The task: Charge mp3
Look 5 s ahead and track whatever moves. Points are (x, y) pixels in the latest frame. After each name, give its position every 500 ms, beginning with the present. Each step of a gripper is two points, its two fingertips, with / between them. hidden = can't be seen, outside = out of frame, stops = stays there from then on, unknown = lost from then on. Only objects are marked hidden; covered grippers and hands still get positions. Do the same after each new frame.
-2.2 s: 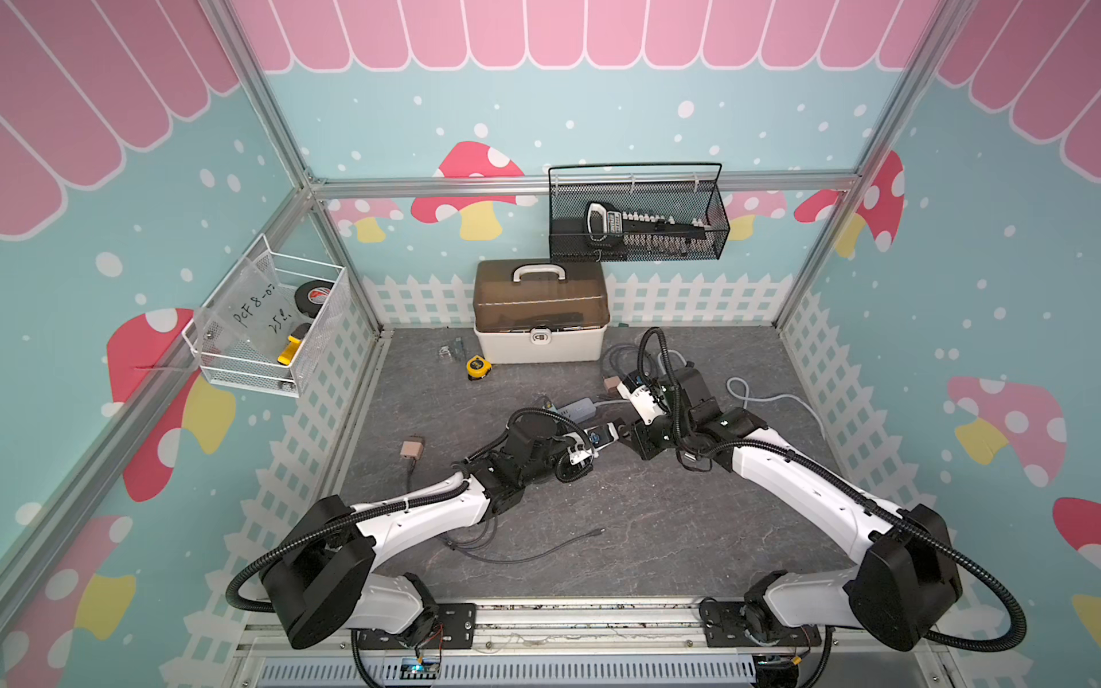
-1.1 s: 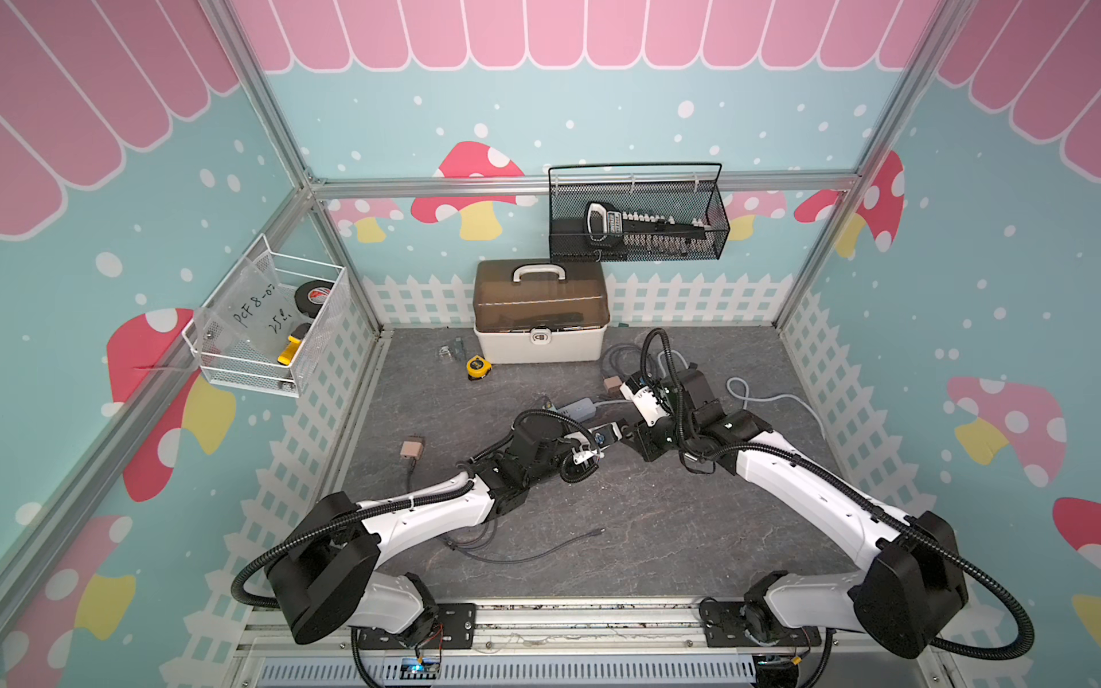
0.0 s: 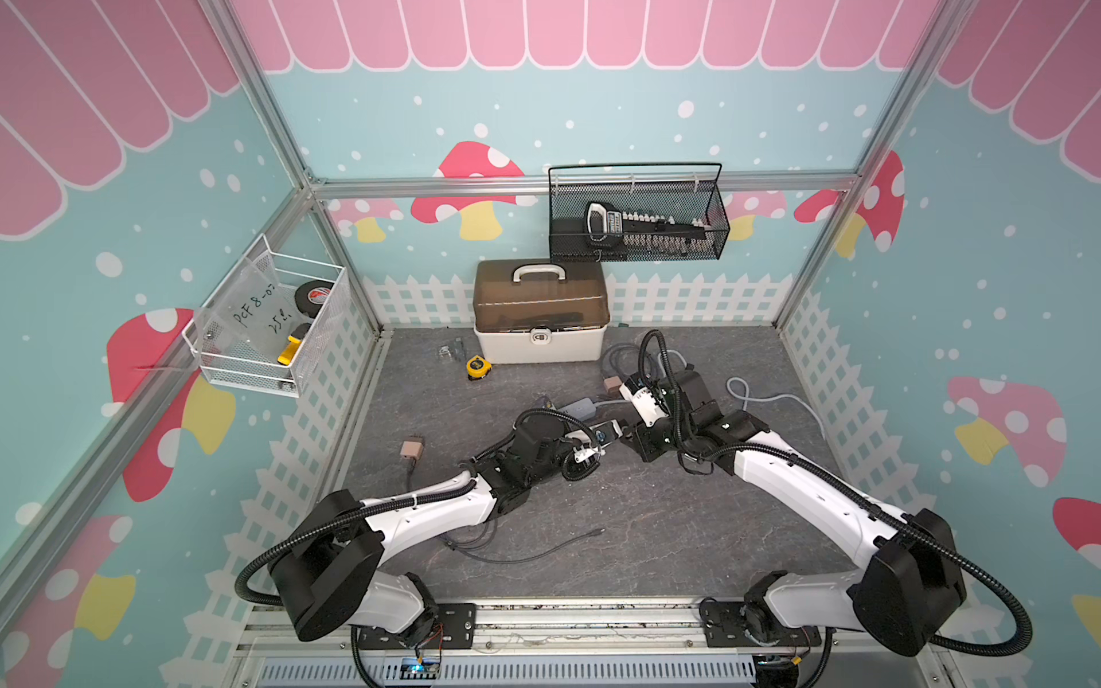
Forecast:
black mp3 player: (614, 428) (618, 427) (619, 423) (618, 420) (621, 420) hidden hidden hidden (636, 459) stops
robot's left gripper: (602, 434)/(603, 434) (604, 433)/(605, 433) (607, 432)/(608, 433) (607, 430)/(607, 430) (611, 428)/(616, 438) (565, 385)/(584, 405) (529, 379)/(552, 393) (521, 350)/(545, 360) (514, 350)/(539, 358) stops
robot's right gripper: (622, 437)/(629, 433) (623, 436)/(631, 432) (624, 436)/(632, 431) (621, 434)/(628, 431) (624, 441)/(632, 438) (636, 463)/(644, 462) (630, 464)/(649, 462) (629, 415)/(658, 406) (608, 388)/(626, 382) stops

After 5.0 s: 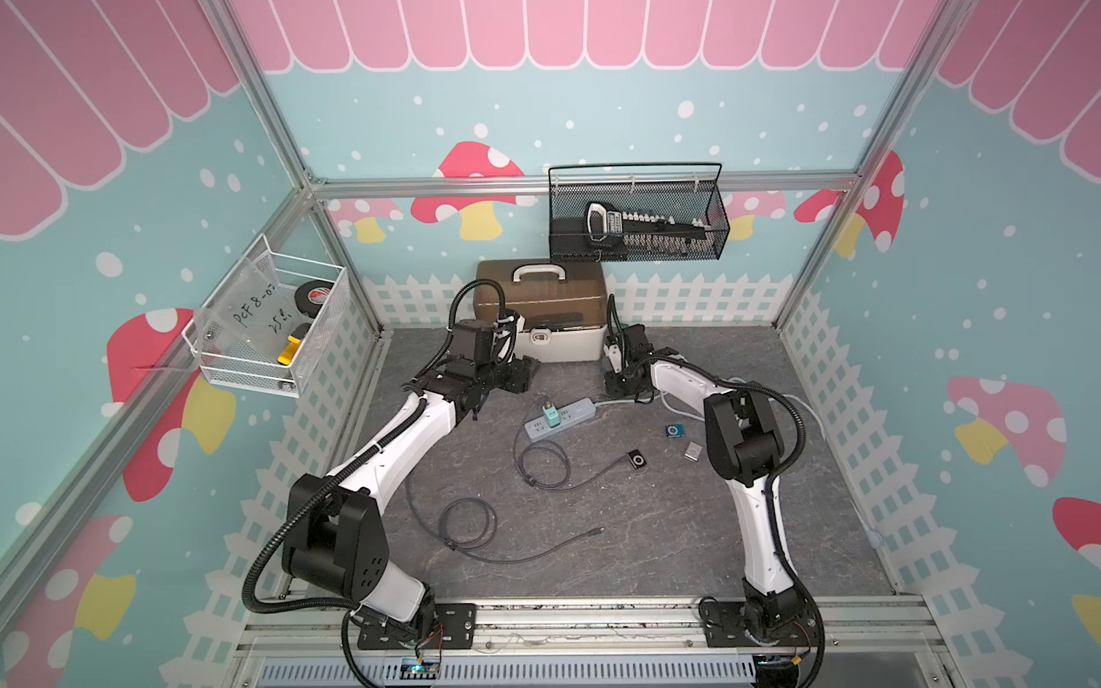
grey cable of pink charger: (630, 365) (630, 365) (606, 353) (606, 357) (604, 359) (601, 365) (591, 368) (586, 373) (585, 384) (583, 392) (581, 398)
robot's left gripper: (512, 357)/(537, 365) (521, 350)/(545, 356) (569, 352)/(592, 360) (594, 370)/(618, 377) (596, 375)/(619, 381) (595, 372)/(617, 379) (574, 352)/(596, 363) (593, 345)/(614, 361) (595, 365)/(614, 382) (602, 374)/(615, 387) (604, 379)/(609, 384)

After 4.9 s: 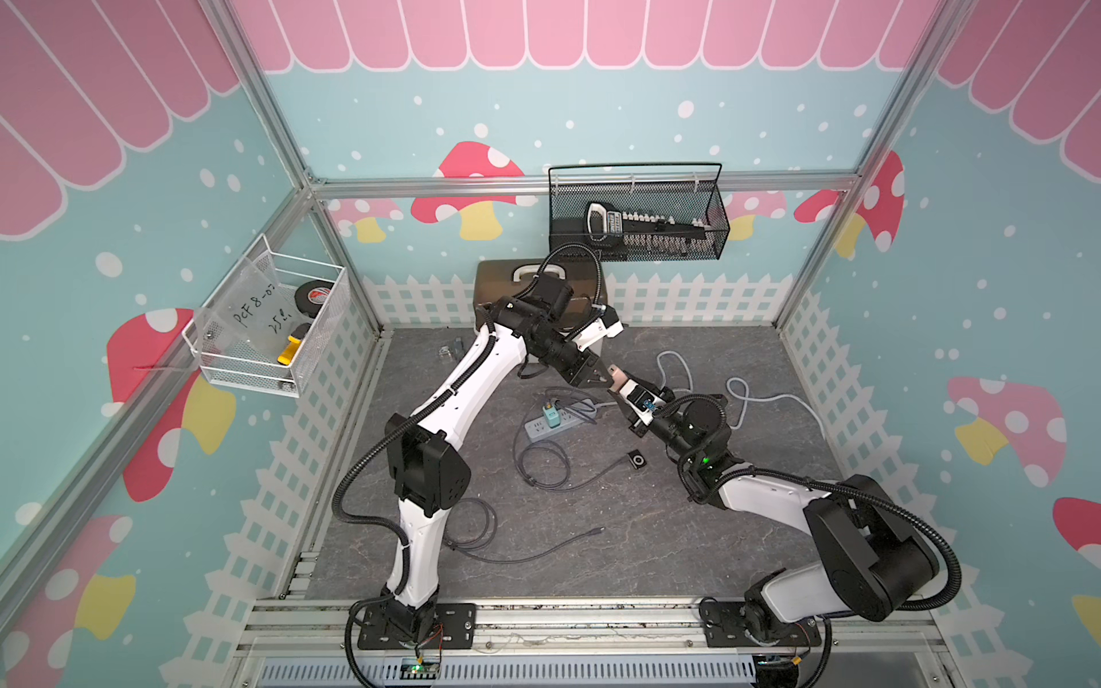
pink charger plug: (616, 375) (616, 377) (626, 377) (637, 378) (649, 380) (685, 365) (704, 361) hidden hidden hidden hidden
grey cable of pink charger: (581, 397) (580, 401) (571, 419) (561, 436) (557, 452) (606, 428) (638, 423) (624, 423) (610, 423) (595, 429) (586, 434)
robot's left gripper: (604, 379)/(610, 385) (605, 383)/(609, 387) (577, 356)/(582, 361) (614, 384)/(619, 390) (635, 385)/(640, 391) (670, 368)/(677, 375) (687, 366)/(694, 373) (674, 352)/(681, 359) (615, 365)/(621, 372) (585, 385)/(589, 391) (574, 391)/(577, 397)
robot's right gripper: (611, 388)/(623, 375) (608, 393)/(626, 373) (621, 404)/(643, 382) (607, 447)/(619, 423) (644, 445)/(664, 425) (626, 467)/(639, 443) (620, 452)/(627, 434) (647, 431)/(649, 429) (624, 450)/(626, 447) (617, 454)/(628, 435) (624, 388)/(636, 371)

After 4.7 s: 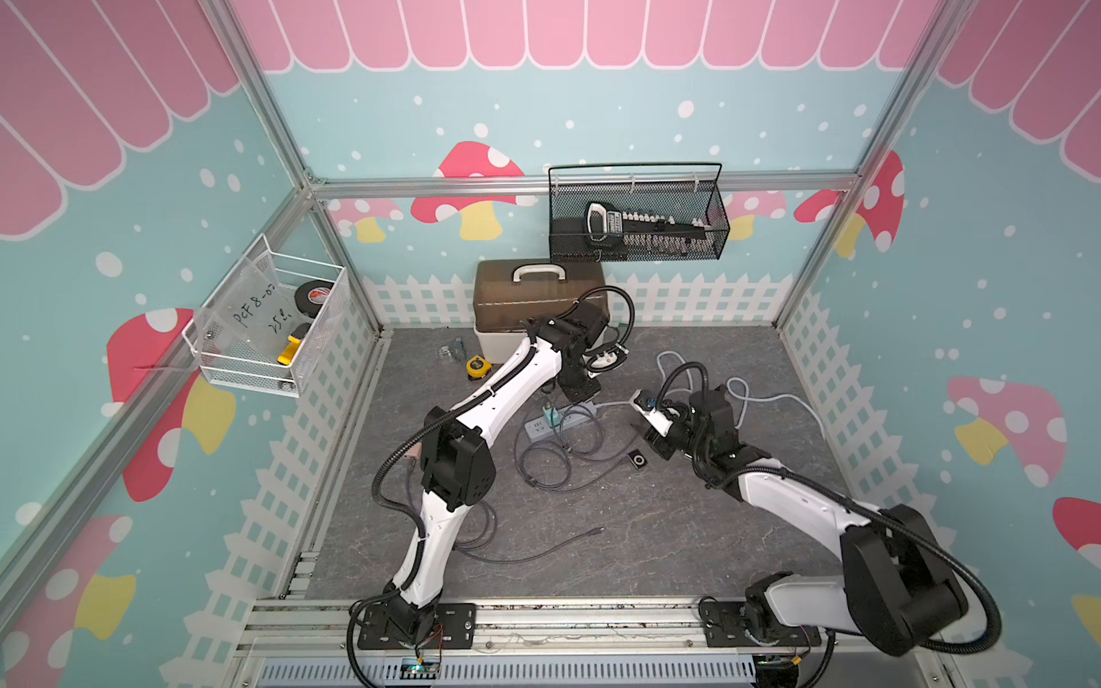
grey cable of pink charger: (588, 433) (585, 435) (580, 438) (575, 442) (573, 445) (573, 449) stops
robot's left gripper: (579, 390)/(583, 396) (567, 392)/(571, 398) (566, 401)/(569, 407) (558, 404)/(561, 410) (555, 399)/(558, 405) (564, 399)/(567, 405) (560, 400)/(562, 406) stops
robot's right gripper: (632, 424)/(645, 407) (613, 392)/(622, 377) (603, 444)/(604, 429) (586, 467)/(583, 451) (582, 477)/(579, 467) (592, 484)/(589, 473) (620, 418)/(623, 408) (620, 409)/(624, 399) (624, 405)/(628, 396) (626, 400)/(629, 390) (630, 399)/(635, 389)

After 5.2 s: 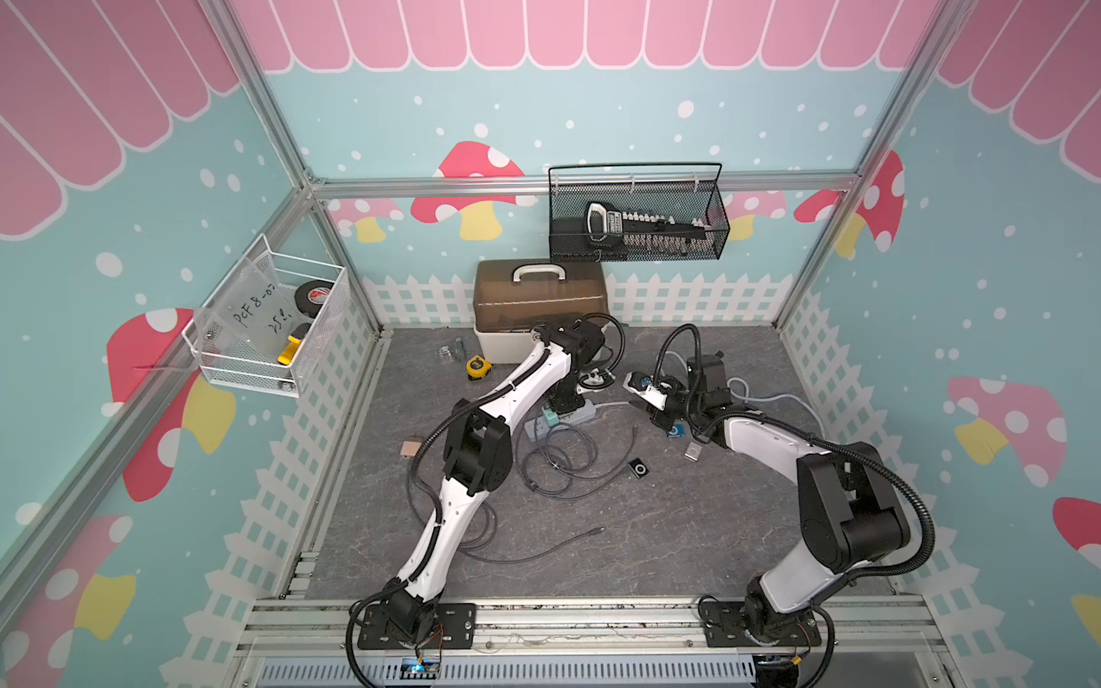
robot's left gripper: (556, 405)/(558, 411) (556, 404)/(559, 410) (566, 388)/(573, 401) (575, 358)/(586, 373) (614, 384)/(628, 399) (617, 428)/(631, 438) (632, 427)/(644, 434) (635, 444)/(641, 447) (638, 444)/(639, 444) (625, 436)/(625, 436) (618, 437)/(618, 437)
robot's right gripper: (631, 402)/(636, 392) (632, 401)/(636, 391) (638, 392)/(644, 381) (651, 388)/(660, 378) (699, 375)/(720, 372) (712, 384)/(733, 385) (713, 385)/(733, 386) (715, 388)/(734, 388) (714, 390)/(733, 390) (686, 389)/(697, 383) (653, 422)/(656, 411)

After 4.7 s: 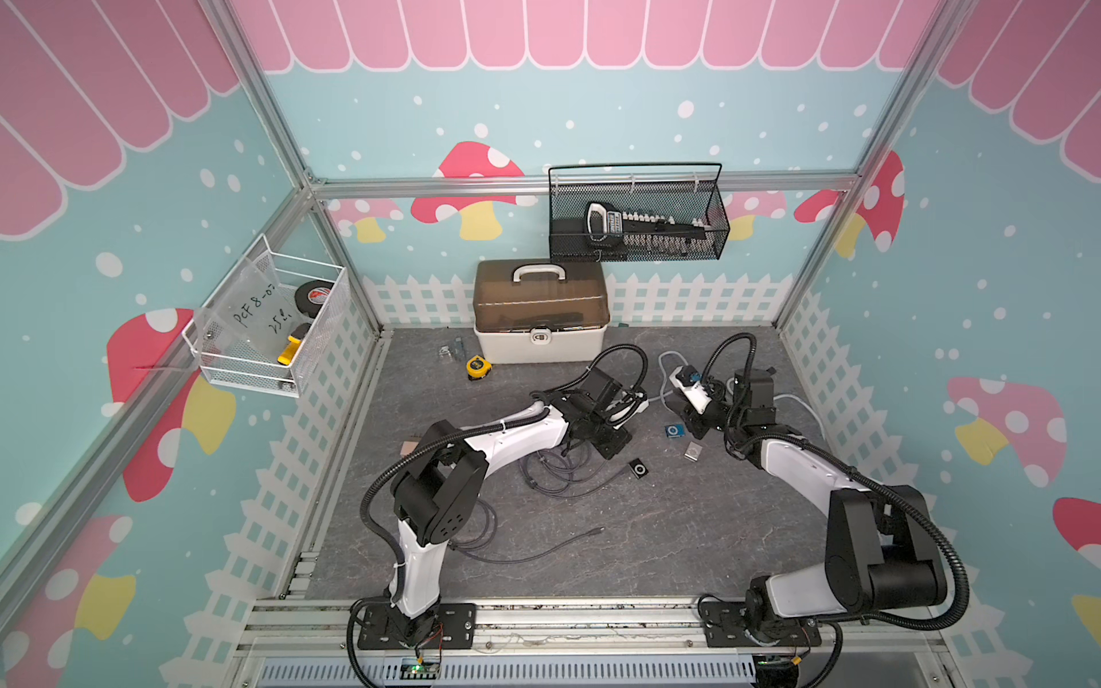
grey cable of pink charger: (566, 458) (564, 458) (565, 454) (566, 452) (566, 452) (567, 451) (572, 444) (577, 436) stops
robot's left gripper: (624, 440)/(624, 440) (618, 440)/(618, 441) (624, 438)/(625, 438) (627, 437)/(627, 438) (629, 440)/(630, 440) (627, 437)/(627, 437) (610, 425)/(618, 440) (621, 409)/(632, 427) (629, 410)/(638, 425) stops
robot's right gripper: (668, 403)/(675, 394) (650, 433)/(652, 420) (644, 437)/(643, 423) (643, 442)/(642, 429) (642, 436)/(641, 427) (641, 433)/(641, 432) (641, 422)/(641, 421) (642, 413)/(642, 412) stops

